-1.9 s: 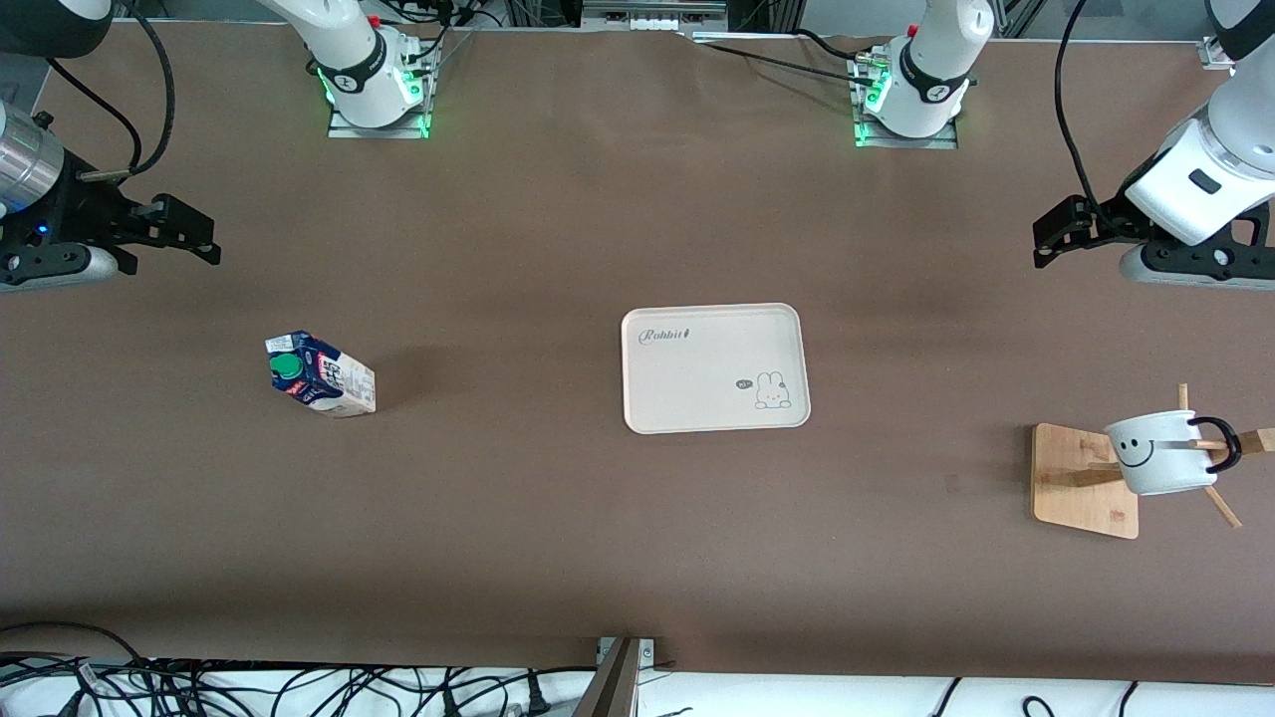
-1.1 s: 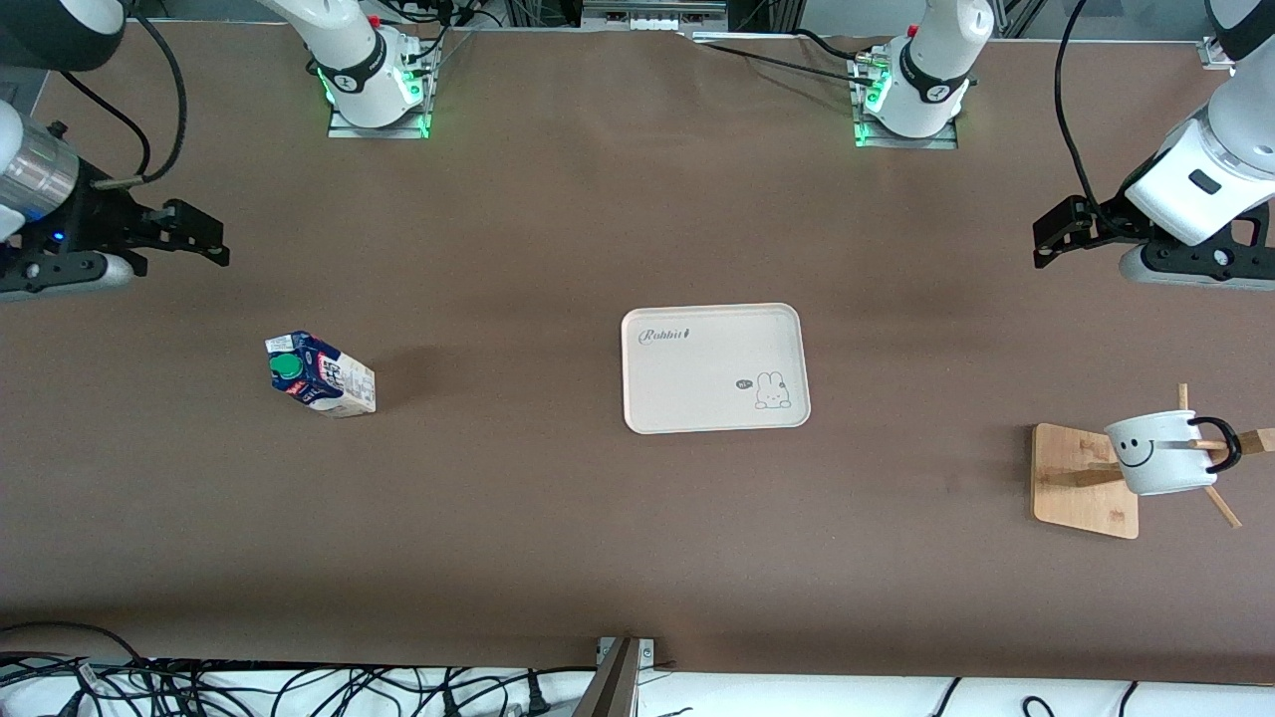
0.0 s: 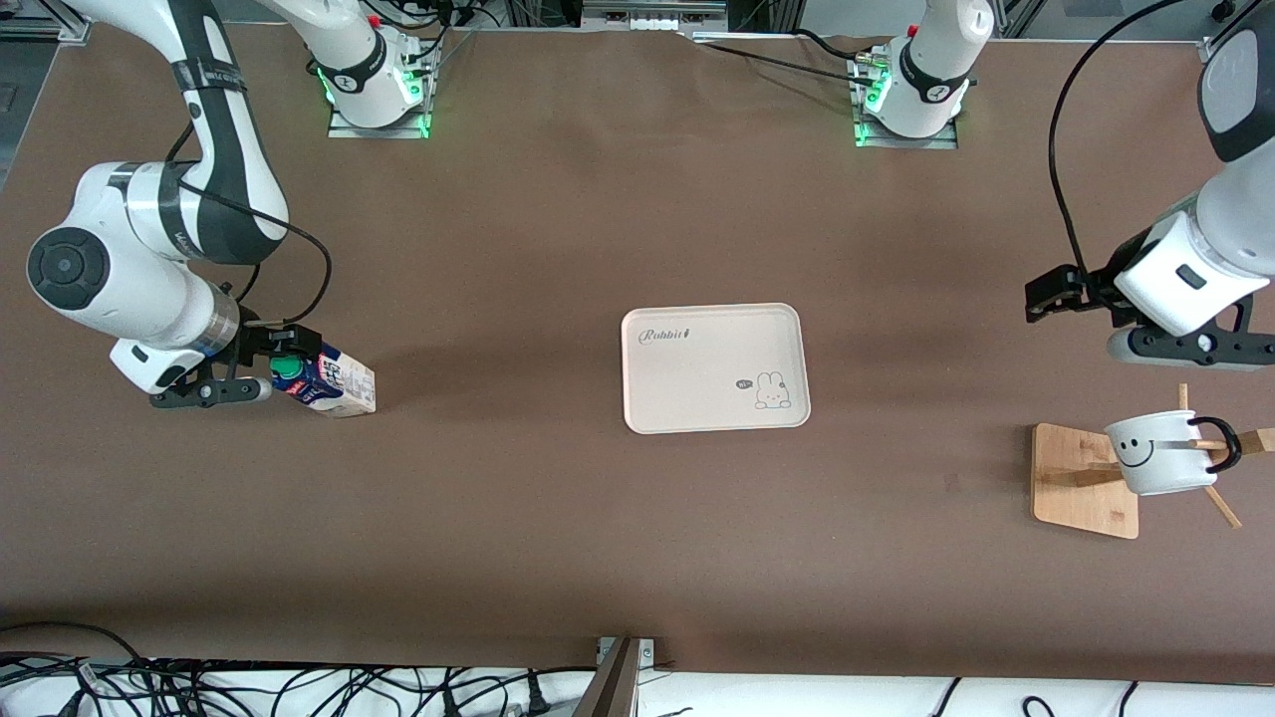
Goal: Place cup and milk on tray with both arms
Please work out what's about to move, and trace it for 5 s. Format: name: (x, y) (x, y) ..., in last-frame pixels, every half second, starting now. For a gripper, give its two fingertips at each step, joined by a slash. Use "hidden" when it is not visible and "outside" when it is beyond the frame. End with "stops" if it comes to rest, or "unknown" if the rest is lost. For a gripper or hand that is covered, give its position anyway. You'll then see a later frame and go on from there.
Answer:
blue and white milk carton: (323, 374) (323, 375) (332, 376) (432, 367) (591, 341) (643, 335) hidden hidden hidden (649, 333) (649, 333)
white smiley mug: (1167, 452) (1167, 452) (1167, 452) (1167, 452) (1167, 452) (1173, 465) (1150, 435) (1126, 405) (1075, 364) (991, 312) (914, 287)
robot's left gripper: (1030, 315)/(1108, 320) (1062, 364)/(1134, 354) (1106, 392)/(1158, 371) (1116, 426)/(1147, 399) (1126, 453)/(1151, 424) (1134, 454)/(1145, 447) (1127, 446)/(1131, 444) (1100, 410)/(1104, 408) (1064, 332)/(1069, 332) (961, 264)/(967, 265) (913, 259)/(919, 260)
robot's right gripper: (250, 359)/(311, 355) (264, 360)/(311, 357) (278, 363)/(312, 359) (358, 354)/(394, 347) (557, 323)/(593, 319) (616, 324)/(651, 321) (627, 324)/(661, 320) (628, 329)/(662, 325) (626, 330)/(660, 327) (613, 330)/(674, 326) (485, 338)/(556, 340)

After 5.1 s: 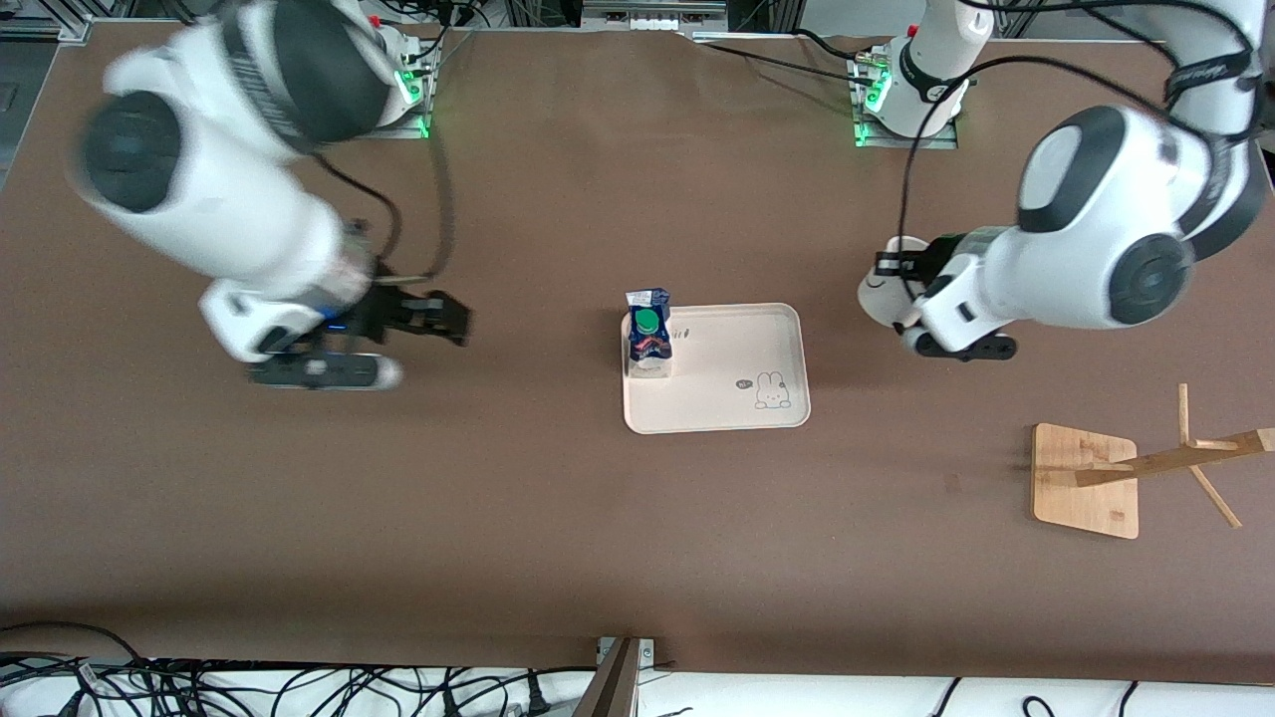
white smiley mug: (895, 285) (818, 297) (771, 337) stops
robot's left gripper: (884, 263)/(890, 264) (781, 295)/(786, 295) (742, 336)/(748, 335) (734, 339)/(749, 333) (730, 334)/(782, 316) (816, 311)/(883, 319) (982, 322)/(1058, 339) (1045, 267)/(1130, 273) (1055, 263)/(1137, 263) stops
robot's right gripper: (398, 337)/(471, 340) (192, 265)/(268, 269) (206, 269)/(277, 270) (183, 274)/(258, 271) (138, 272)/(214, 271) (120, 266)/(198, 265) (110, 262)/(190, 261) stops

